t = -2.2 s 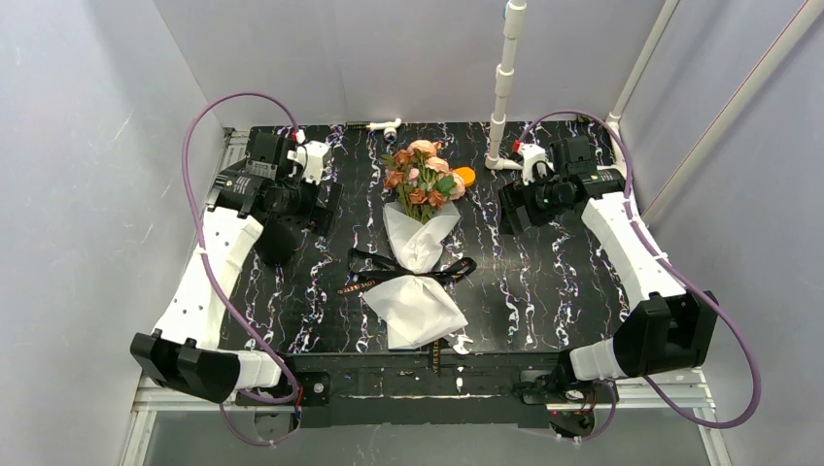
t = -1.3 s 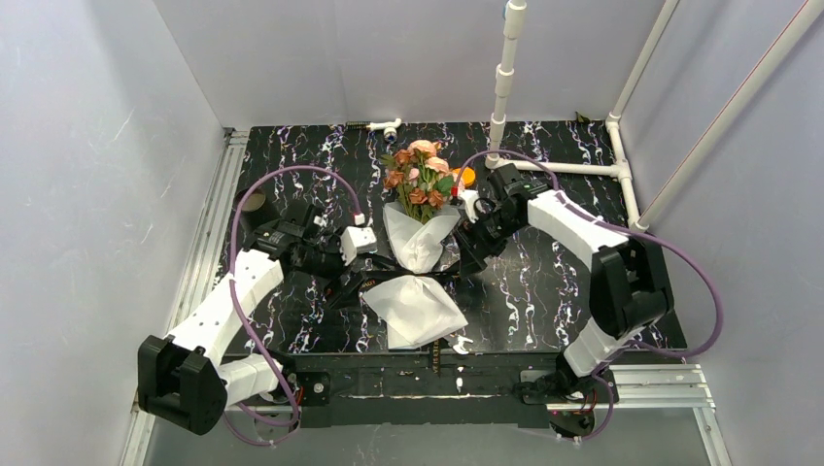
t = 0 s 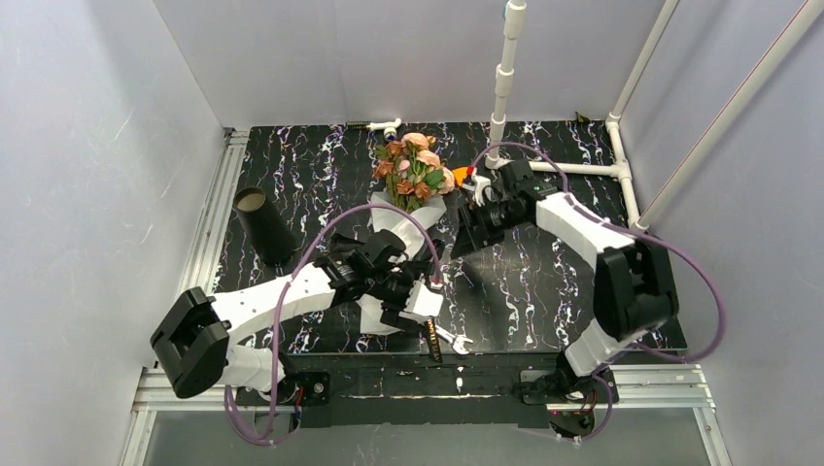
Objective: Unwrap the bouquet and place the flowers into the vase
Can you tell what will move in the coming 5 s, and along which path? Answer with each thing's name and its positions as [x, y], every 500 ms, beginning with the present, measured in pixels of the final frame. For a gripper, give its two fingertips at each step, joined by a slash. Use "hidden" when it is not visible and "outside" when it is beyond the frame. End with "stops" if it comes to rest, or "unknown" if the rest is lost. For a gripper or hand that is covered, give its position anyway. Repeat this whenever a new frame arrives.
black ribbon with gold lettering: [403, 268] [403, 266] [404, 261] [406, 258] [408, 258] [411, 259] [415, 259] [415, 261] [414, 261] [419, 261] [424, 261]
left gripper: [415, 330]/[386, 319] [416, 294]/[392, 298] [416, 278]/[394, 286] [417, 272]/[395, 282] [414, 276]/[392, 286] [411, 280]/[389, 290] [407, 277]/[383, 290] [391, 272]/[365, 288] [374, 266]/[348, 284] stops
right gripper: [455, 256]/[478, 248] [462, 297]/[484, 292] [448, 288]/[470, 286] [444, 283]/[461, 286] [446, 281]/[461, 284] [449, 279]/[461, 281] [451, 274]/[464, 273] [442, 274]/[460, 281] [435, 276]/[454, 291] [454, 274]/[470, 283] [466, 272]/[481, 280]

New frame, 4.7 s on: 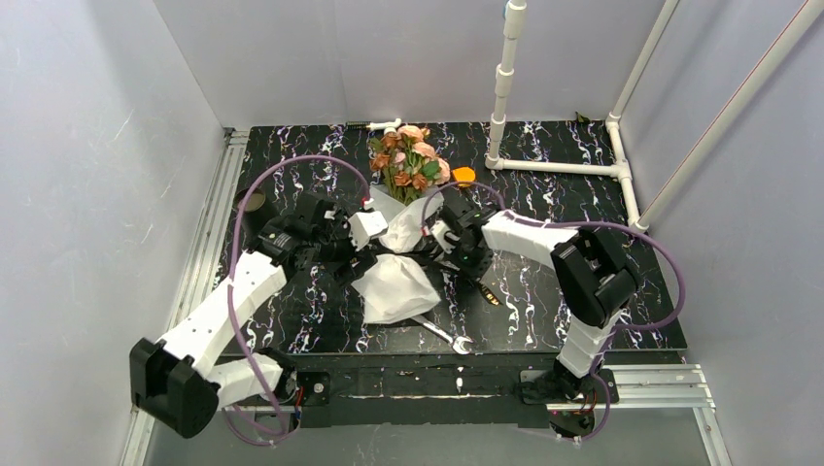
flower bouquet in white wrapping: [404, 223] [409, 225] [414, 227] [419, 229] [420, 229] [420, 229] [420, 229] [420, 229] [418, 231] [413, 238] [419, 242]
left gripper: [373, 265]/[344, 283] [376, 267]/[350, 282] [379, 269]/[355, 281] [382, 270]/[361, 279] [363, 276]/[346, 283] [364, 274]/[339, 285] [376, 265]/[352, 277] [379, 267]/[361, 277] [371, 269]/[360, 275] [347, 279]/[337, 283] [335, 288]/[316, 295]
right gripper: [461, 273]/[476, 281] [468, 271]/[483, 279] [476, 270]/[490, 278] [483, 268]/[498, 277] [489, 268]/[501, 277] [490, 269]/[502, 276] [489, 268]/[501, 275] [489, 268]/[501, 275] [492, 267]/[502, 274] [499, 268]/[507, 271] [502, 272]/[516, 280]

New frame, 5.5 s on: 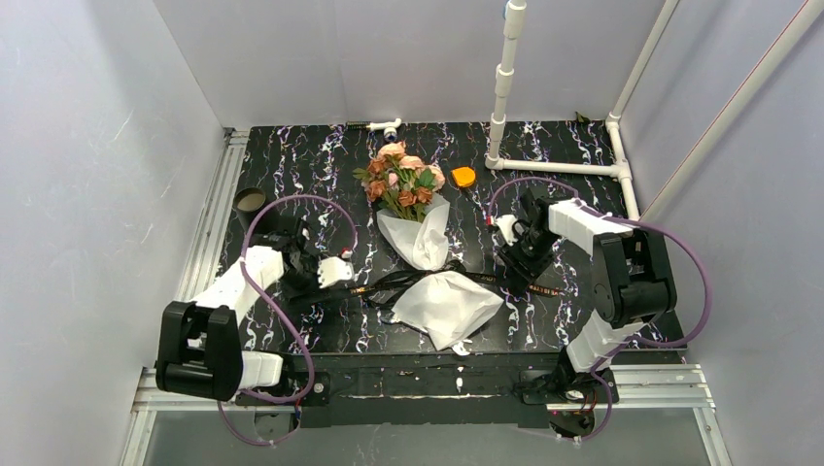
flower bouquet in white wrapping: [425, 247] [425, 247] [425, 247] [416, 243] [407, 239] [397, 236] [397, 236] [399, 238] [412, 250] [428, 256] [433, 257]
black ribbon with gold lettering: [425, 278] [425, 278] [425, 278] [415, 275] [404, 273] [391, 272] [391, 272] [393, 274] [404, 285] [411, 290] [413, 291]
left gripper: [322, 297]/[295, 306] [345, 295]/[320, 304] [348, 291]/[334, 295] [338, 289]/[328, 292] [327, 287]/[320, 290] [318, 290]/[310, 292] [318, 290]/[310, 292] [318, 290]/[310, 293] [317, 293]/[309, 296] [305, 293]/[297, 295] [291, 292]/[283, 295]
right gripper: [506, 277]/[525, 288] [487, 265]/[514, 281] [495, 270]/[507, 275] [500, 270]/[509, 274] [504, 271]/[514, 274] [495, 278]/[515, 291] [462, 280]/[482, 290] [480, 276]/[490, 279] [507, 279]/[516, 282] [529, 288]/[538, 291] [536, 291]/[545, 293]

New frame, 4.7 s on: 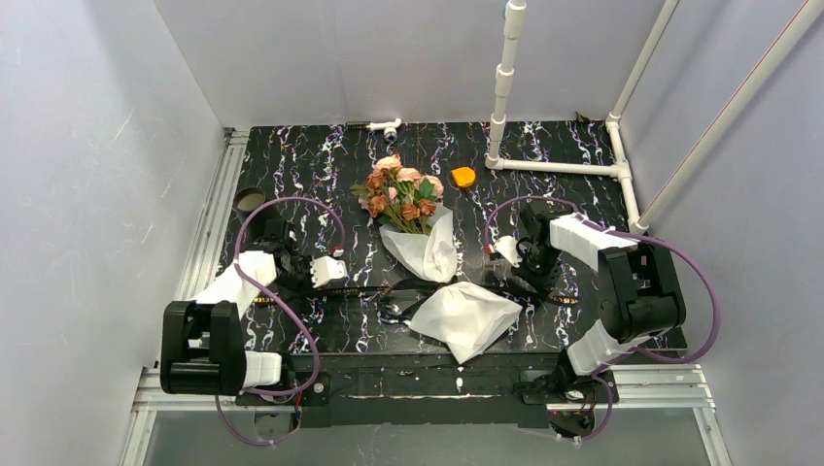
flower bouquet in white wrapping: [433, 257] [433, 257] [437, 255] [439, 255] [439, 255] [435, 259] [420, 254] [414, 249] stops
left gripper: [301, 292]/[294, 295] [286, 292]/[279, 295] [303, 302]/[282, 309] [353, 300]/[328, 306] [374, 291]/[361, 295] [344, 285]/[335, 288] [324, 281]/[316, 284] stops
right gripper: [536, 291]/[545, 293] [536, 291]/[545, 293] [540, 295]/[549, 297] [542, 296]/[551, 298] [542, 296]/[551, 299] [542, 296]/[551, 299] [543, 296]/[552, 299] [554, 273]/[563, 273] [522, 266]/[542, 278] [487, 268]/[506, 279] [458, 270]/[469, 273]

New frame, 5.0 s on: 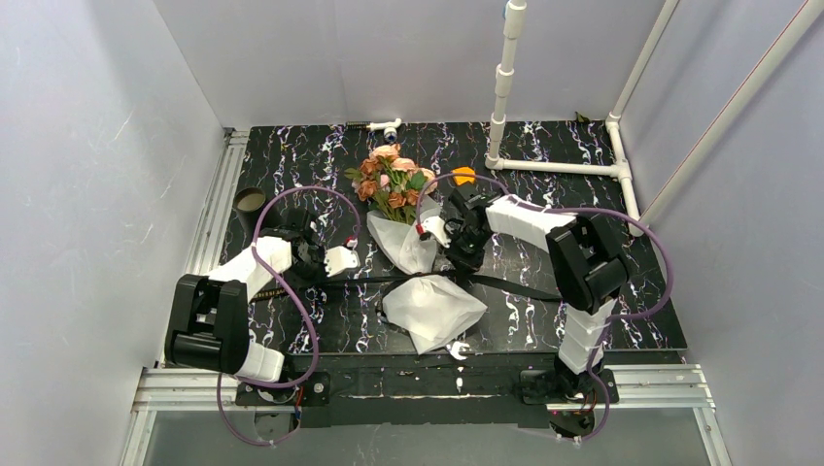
black ribbon with gold lettering: [422, 279] [428, 274] [431, 274] [434, 273] [439, 274] [445, 274] [457, 275] [463, 275] [467, 272] [472, 270] [474, 270]
left gripper: [318, 281]/[310, 283] [317, 281]/[309, 283] [313, 281]/[306, 283] [310, 281]/[302, 283] [323, 261]/[307, 275] [339, 248]/[316, 270] [349, 265]/[327, 278] [363, 273]/[345, 279] [382, 258]/[372, 262] [375, 254]/[364, 260] [374, 261]/[360, 268]
right gripper: [458, 270]/[469, 273] [506, 261]/[515, 262] [539, 264]/[548, 265] [571, 267]/[581, 268] [556, 248]/[571, 252] [512, 233]/[533, 237] [440, 245]/[462, 239] [403, 248]/[423, 237] stops

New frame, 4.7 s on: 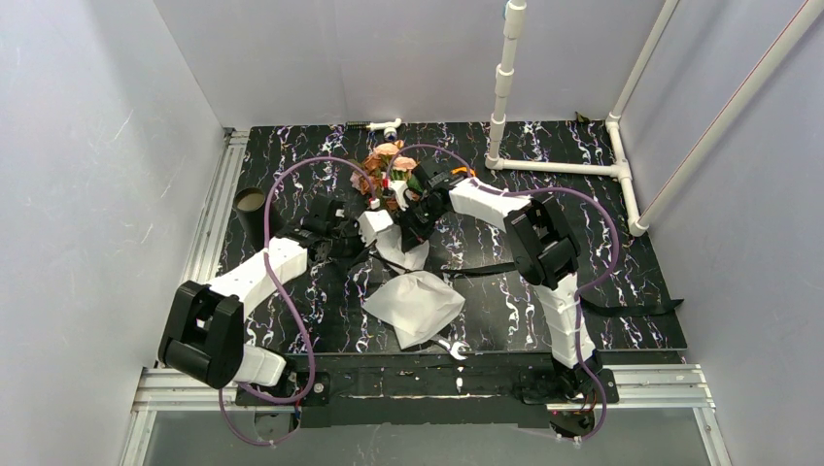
left gripper: [363, 259]/[350, 266] [383, 262]/[369, 269] [395, 266]/[381, 272] [401, 269]/[385, 275] [405, 267]/[388, 275] [408, 265]/[391, 274] [403, 261]/[388, 270] [402, 261]/[389, 269] [410, 266]/[396, 275] [402, 265]/[391, 272] [396, 261]/[387, 269]

